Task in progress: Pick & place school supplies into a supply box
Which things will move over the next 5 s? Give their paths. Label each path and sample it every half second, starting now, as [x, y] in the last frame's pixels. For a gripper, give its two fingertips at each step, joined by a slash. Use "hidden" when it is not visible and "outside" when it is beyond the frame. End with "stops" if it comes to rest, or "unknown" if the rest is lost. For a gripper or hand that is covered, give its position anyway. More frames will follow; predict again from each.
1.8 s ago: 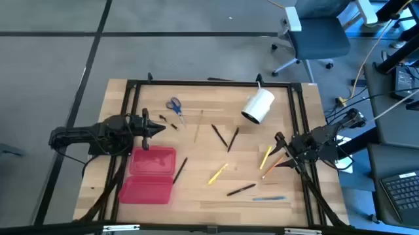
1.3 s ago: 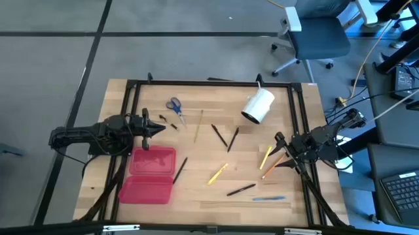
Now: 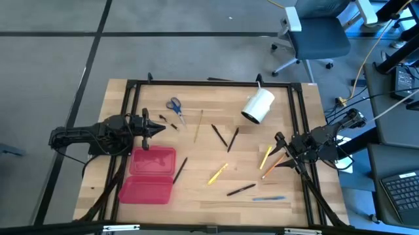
robot's left gripper: [166, 128]/[166, 128] [166, 128]/[166, 128] [166, 128]/[166, 128] [166, 128]/[166, 128] [166, 128]/[166, 128] [166, 127]/[166, 128] [166, 127]/[166, 128] [166, 124]/[166, 130] [166, 124]/[166, 129] [168, 122]/[169, 127] [173, 121]/[174, 127]
robot's right gripper: [275, 166]/[268, 156] [275, 166]/[268, 156] [275, 166]/[268, 156] [275, 166]/[268, 156] [275, 166]/[268, 156] [275, 166]/[268, 156] [272, 161]/[266, 150] [271, 160]/[267, 150] [271, 160]/[266, 149] [270, 158]/[266, 147] [269, 154]/[265, 144]

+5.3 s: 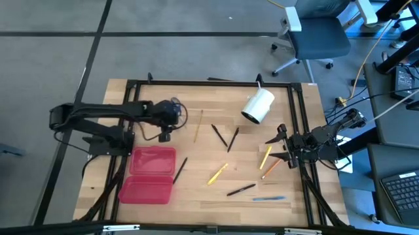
black pen with clear barrel: [169, 123] hidden hidden hidden [165, 130] [158, 154] [151, 175] [150, 185] [149, 187] [153, 190] [154, 188]
robot's left gripper: [176, 124]/[176, 129] [175, 124]/[174, 129] [174, 125]/[173, 129] [174, 127]/[174, 128] [172, 129]/[173, 130] [165, 155]/[165, 156] [160, 174]/[160, 175] [158, 185]/[159, 186] [157, 187]/[157, 188] [160, 189]/[160, 191] [160, 185]/[160, 189]

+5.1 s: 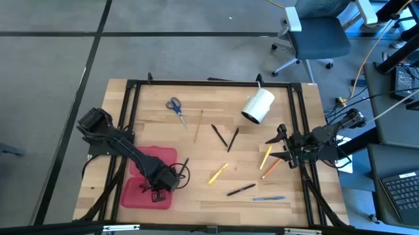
black pen with clear barrel: [155, 187] [155, 182] [155, 182] [155, 182] [155, 182] [155, 182] [155, 182] [155, 182] [154, 182] [151, 181] [153, 178]
black pen: [181, 171] [181, 171] [181, 171] [181, 171] [181, 171] [181, 171] [181, 171] [181, 171] [181, 170] [182, 167] [189, 165]
robot's left gripper: [158, 184]/[159, 188] [167, 169]/[167, 173] [178, 138]/[178, 142] [179, 124]/[180, 130] [181, 128]/[184, 136] [186, 147]/[188, 154] [187, 155]/[191, 161] [185, 159]/[189, 165] [186, 160]/[188, 164] [188, 162]/[188, 163] [199, 162]/[199, 163]

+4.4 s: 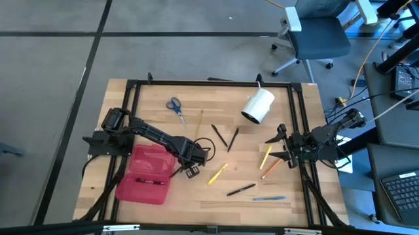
black pen: [181, 168] [187, 166] [189, 163] [173, 159] [164, 165] [158, 172] [153, 182] [153, 184] [153, 186] stops
robot's left gripper: [186, 162]/[187, 164] [197, 161]/[197, 161] [205, 160]/[205, 161] [184, 159]/[184, 159] [178, 165]/[178, 165] [170, 169]/[170, 170] [165, 181]/[165, 181] [165, 183]/[165, 184] stops

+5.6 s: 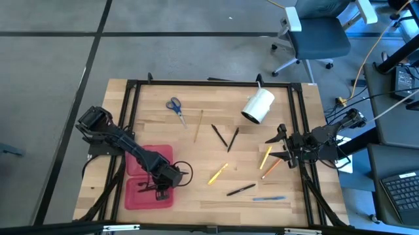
robot's left gripper: [164, 186]/[164, 189] [164, 186]/[165, 188] [164, 185]/[164, 188] [162, 179]/[163, 182] [174, 163]/[174, 166] [185, 153]/[185, 156] [189, 121]/[190, 124] [190, 120]/[191, 127] [190, 117]/[192, 127] [177, 103]/[179, 112] [174, 98]/[172, 104]

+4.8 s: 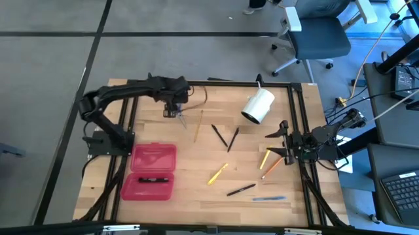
blue-handled scissors: [176, 110] [176, 110] [176, 110] [178, 111] [184, 117] [192, 127] [195, 132] [195, 136] [182, 140] [170, 146] [163, 157]
yellow wooden pencil: [198, 126] [198, 126] [198, 126] [198, 126] [200, 126] [205, 128] [209, 130] [212, 131] stops
robot's left gripper: [175, 97]/[174, 105] [173, 99]/[171, 105] [176, 101]/[173, 106] [174, 104]/[171, 108] [178, 119]/[176, 121] [185, 130]/[184, 133] [190, 137]/[189, 140] [191, 137]/[190, 140] [188, 135]/[188, 138] [166, 146]/[166, 149] [152, 162]/[152, 165]

